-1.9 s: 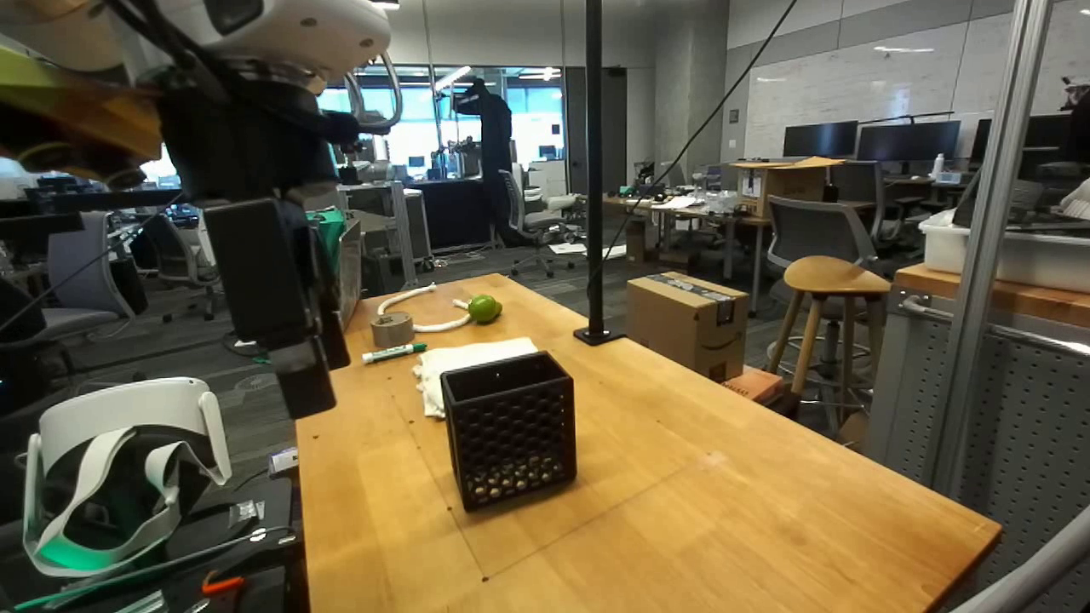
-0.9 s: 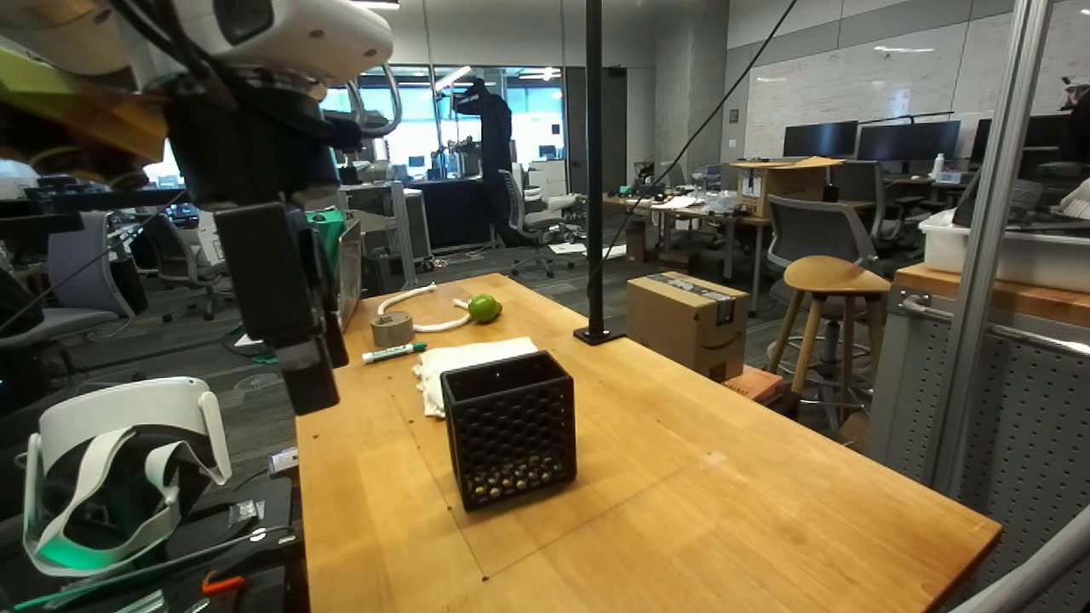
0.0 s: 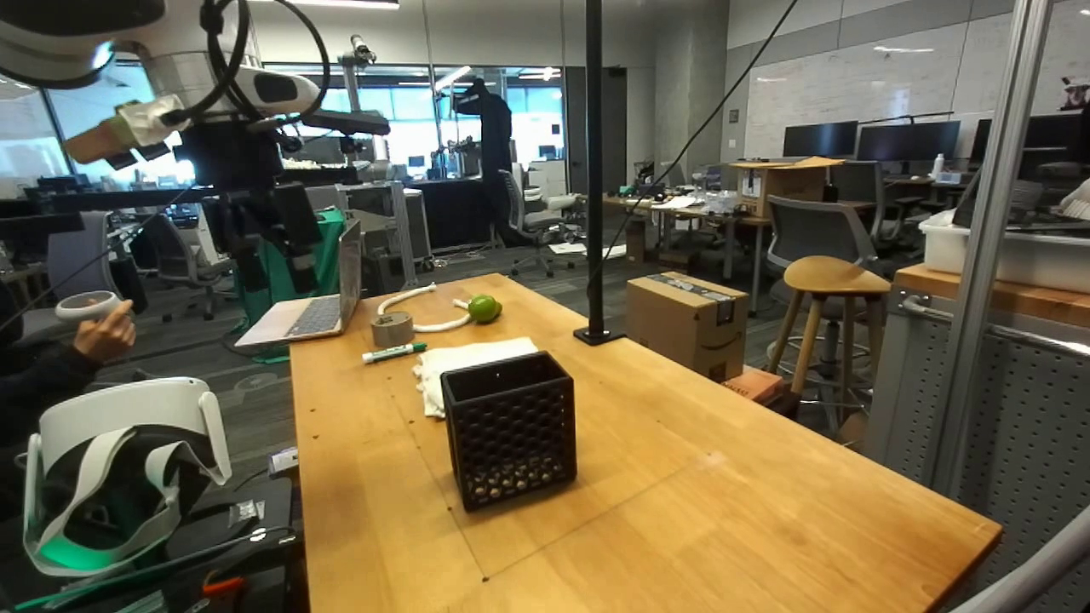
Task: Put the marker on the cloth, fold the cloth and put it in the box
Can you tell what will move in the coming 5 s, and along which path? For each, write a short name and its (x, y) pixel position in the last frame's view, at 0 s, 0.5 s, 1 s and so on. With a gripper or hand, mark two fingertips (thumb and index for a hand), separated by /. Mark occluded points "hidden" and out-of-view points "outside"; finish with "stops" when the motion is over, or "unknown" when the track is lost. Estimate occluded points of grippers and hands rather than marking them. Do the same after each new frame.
roll of tape: (392, 329) (392, 329) (392, 329) (392, 329) (392, 329) (392, 329) (392, 329) (392, 329) (392, 329) (406, 326) (421, 323)
human hand: (128, 303)/(133, 322) (188, 314)/(192, 334) (175, 336)/(181, 356) (39, 376)/(48, 395) (63, 382)/(59, 401) (96, 379)/(79, 397) outside outside outside outside (32, 449)/(37, 464)
gripper: (310, 290)/(264, 290) (268, 286)/(211, 285) (273, 317)/(215, 318) (278, 319)/(219, 320) (266, 321)/(212, 319) (296, 307)/(253, 303) (347, 278)/(313, 275) (320, 294)/(289, 293) (357, 301)/(330, 303) (409, 317)/(385, 319) (421, 318)/(399, 320)

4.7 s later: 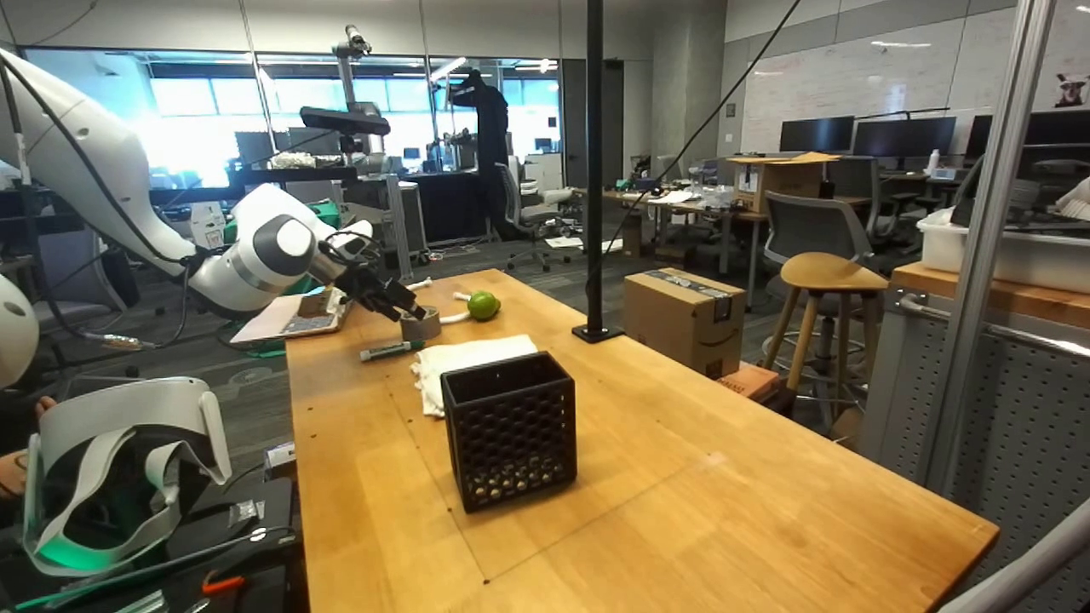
green and white marker: (393, 352) (393, 352) (393, 352) (393, 352) (393, 352) (393, 352) (392, 349) (387, 347) (400, 315) (415, 281) (434, 271)
human hand: (34, 450)/(39, 465) (29, 448)/(34, 463) (33, 447)/(37, 463) outside outside (29, 492)/(34, 507) (31, 487)/(36, 502) (40, 431)/(47, 448) outside outside outside
gripper: (421, 315)/(398, 317) (407, 331)/(385, 332) (360, 360)/(338, 357) (347, 356)/(324, 351) (377, 337)/(355, 330) (396, 344)/(375, 338) (400, 347)/(384, 342) (394, 345)/(388, 343) (377, 310)/(371, 308) (408, 255)/(402, 254) (444, 270)/(440, 268)

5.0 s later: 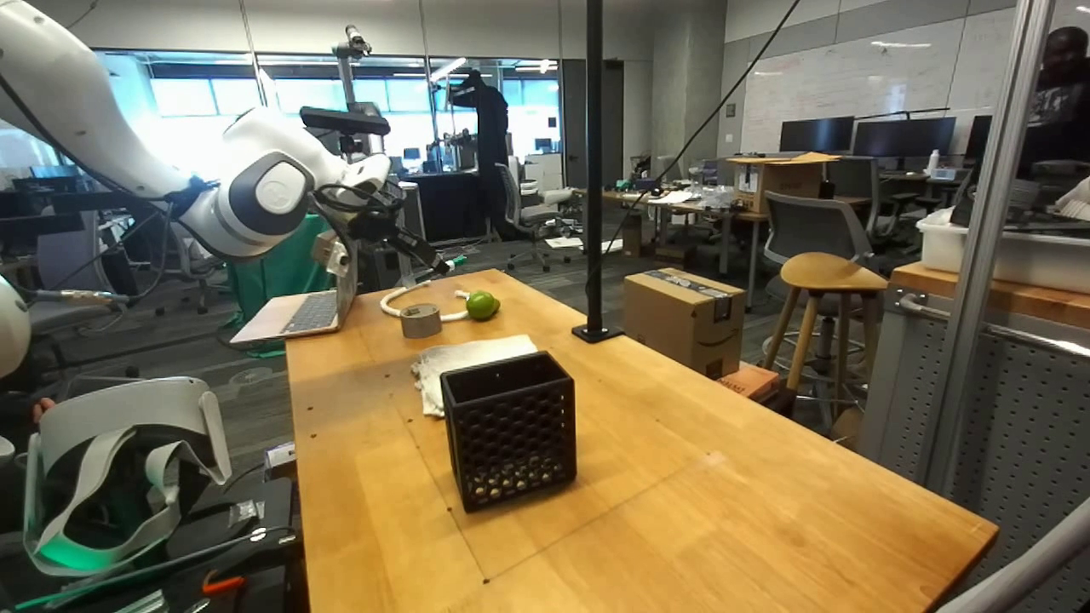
green and white marker: (434, 271) (450, 299) (467, 322) (479, 339) (468, 358) stops
gripper: (444, 270)/(440, 268) (456, 298)/(452, 296) (474, 321)/(470, 318) (491, 336)/(486, 334) (467, 364)/(458, 359) (477, 354)/(457, 343) (468, 307)/(445, 299) (468, 300)/(444, 294) (400, 321)/(373, 314) (371, 338)/(341, 334) (389, 329)/(358, 326)

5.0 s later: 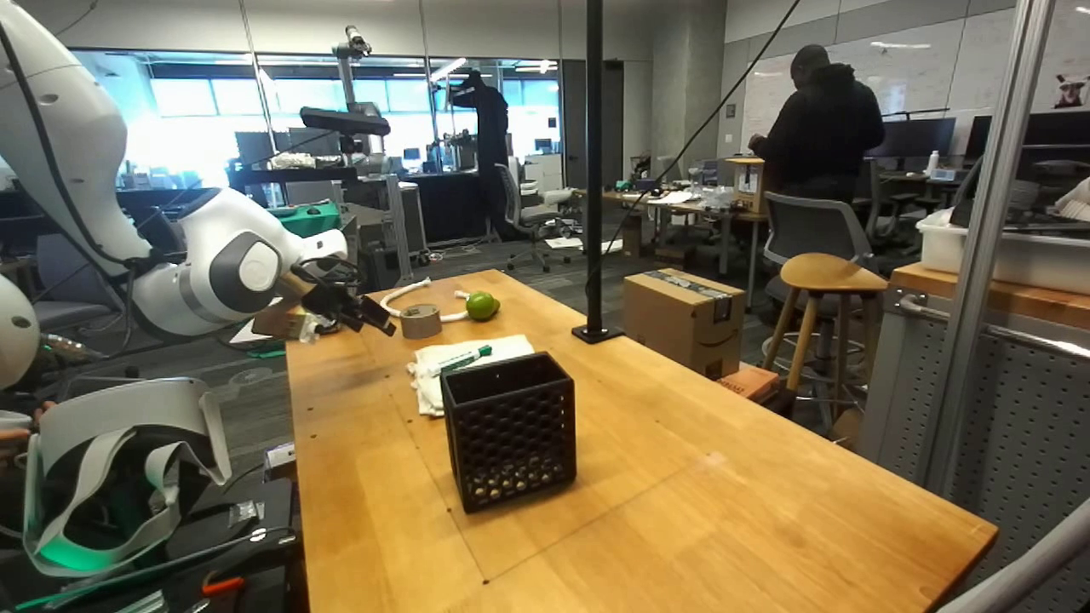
green and white marker: (462, 361) (462, 361) (462, 361) (462, 361) (462, 361) (462, 361) (462, 361) (465, 360) (478, 355) (490, 350) (494, 353)
white cloth: (475, 370) (475, 370) (475, 370) (475, 370) (475, 370) (475, 370) (475, 370) (477, 369) (485, 358) (496, 344) (501, 354)
gripper: (389, 329)/(358, 326) (384, 337)/(353, 334) (394, 342)/(364, 342) (419, 338)/(391, 339) (452, 344)/(427, 346) (453, 349)/(429, 350) (442, 350)/(430, 351) (442, 352)/(440, 352) (466, 312)/(465, 312) (492, 297)/(490, 297) (510, 333)/(508, 333)

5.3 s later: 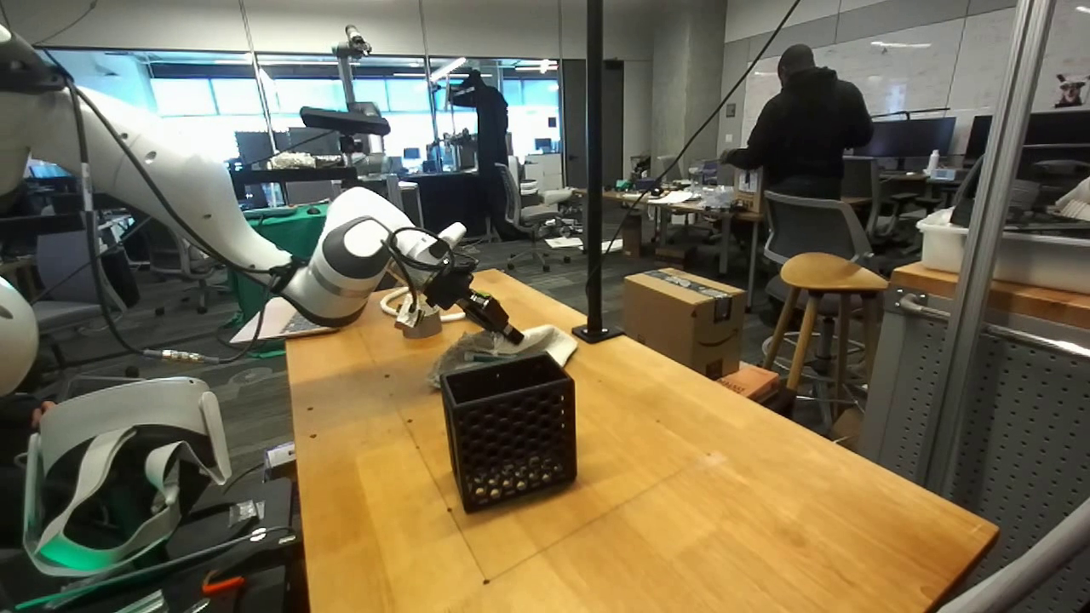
white cloth: (504, 359) (516, 364) (530, 371) (540, 371) (555, 375) (572, 390) (568, 405) (564, 411) stops
gripper: (518, 340)/(517, 340) (523, 347)/(522, 347) (538, 364)/(538, 365) (535, 353)/(534, 354) (551, 323)/(551, 323) (556, 347)/(556, 348) (538, 373)/(538, 374) (527, 384)/(527, 386) (521, 402)/(520, 406) (530, 322)/(528, 338) (526, 246)/(523, 267)

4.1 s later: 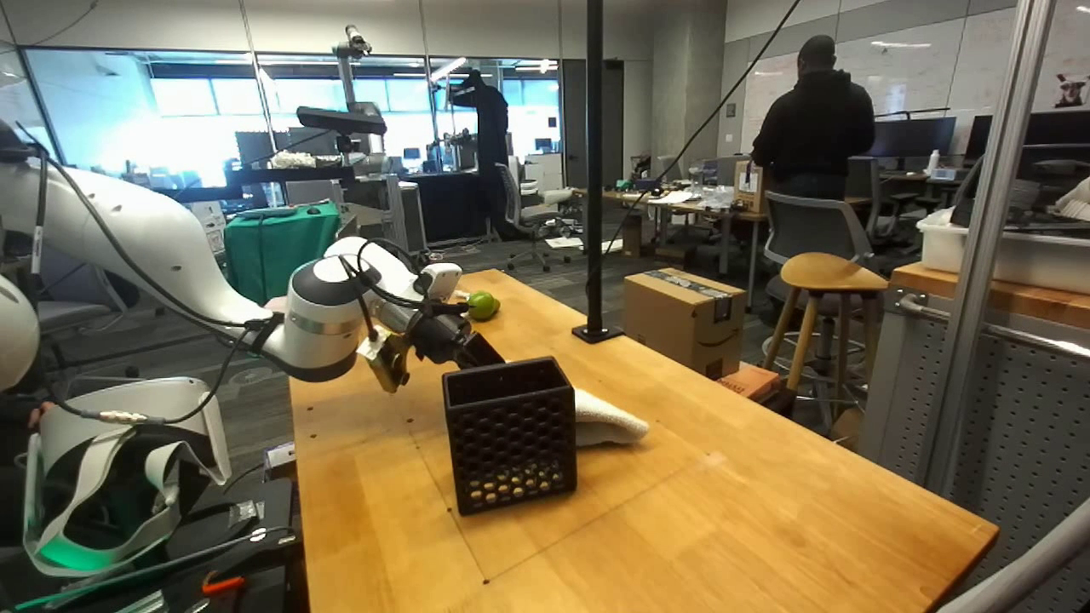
white cloth: (562, 412) (562, 411) (562, 411) (562, 410) (562, 410) (562, 410) (562, 410) (562, 410) (562, 412) (530, 388) (474, 368)
gripper: (521, 397)/(520, 404) (530, 286)/(529, 305) (525, 247)/(522, 268) (522, 267)/(518, 286) (522, 282)/(519, 301) (523, 313)/(521, 331) (523, 345)/(523, 360) (521, 391)/(519, 394) (542, 415)/(535, 409) (520, 403)/(510, 391) (452, 374)/(438, 366)

